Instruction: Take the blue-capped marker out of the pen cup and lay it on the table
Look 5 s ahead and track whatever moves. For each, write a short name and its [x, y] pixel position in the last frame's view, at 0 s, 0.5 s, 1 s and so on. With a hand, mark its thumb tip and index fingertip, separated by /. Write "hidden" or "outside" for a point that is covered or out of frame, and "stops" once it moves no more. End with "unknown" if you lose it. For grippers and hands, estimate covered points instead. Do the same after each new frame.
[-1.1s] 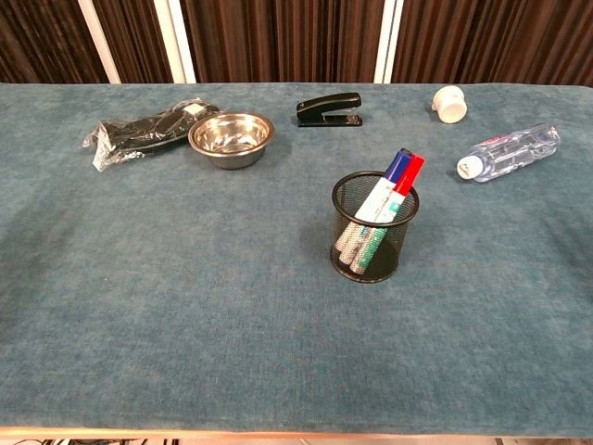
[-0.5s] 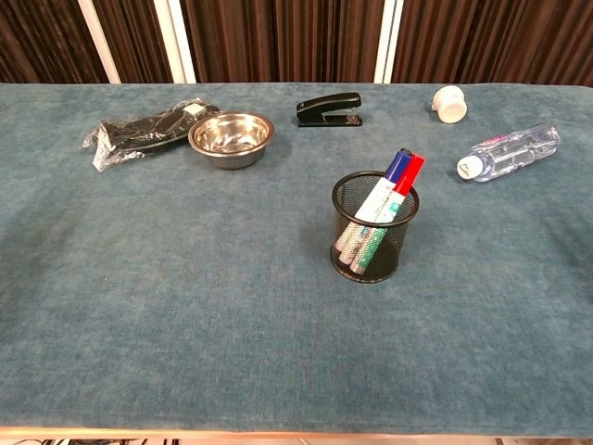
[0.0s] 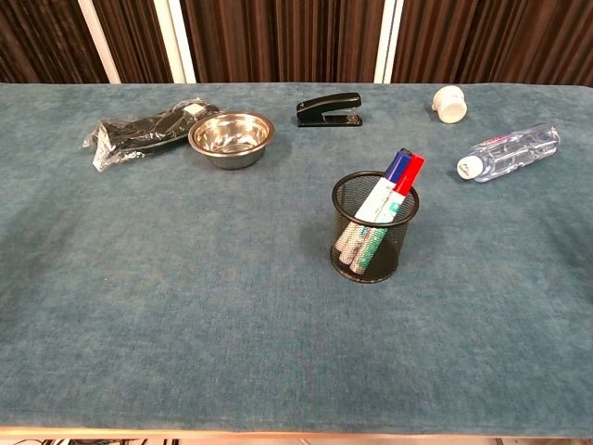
robot hand with orange thumb: outside outside [578, 151]/[542, 73] [500, 159]/[450, 101] [431, 158]/[391, 123] [407, 175]/[379, 148] [404, 180]/[382, 159] [399, 183]/[386, 167] [401, 182]/[390, 171] stops

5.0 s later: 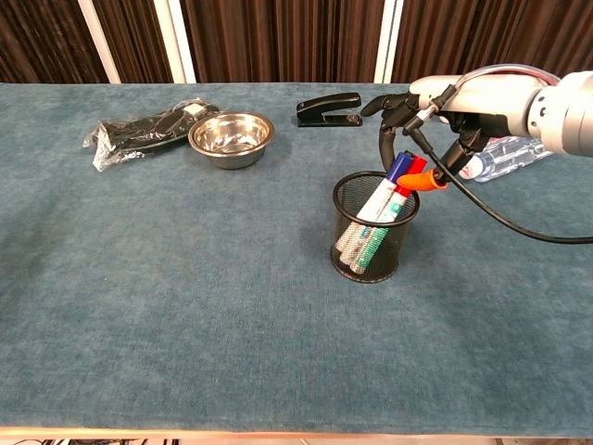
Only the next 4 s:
blue-capped white marker: [376, 207] [379, 193] [386, 163] [410, 94] [470, 89] [493, 144] [473, 171] [509, 243] [513, 244]
robot hand with orange thumb: [397, 181]/[389, 171] [401, 166]/[393, 156] [408, 135]/[401, 124] [436, 65]/[433, 52] [494, 62]/[492, 48] [515, 119]/[511, 108] [490, 153]/[481, 140] [511, 166]/[466, 91] [578, 159]/[536, 64]

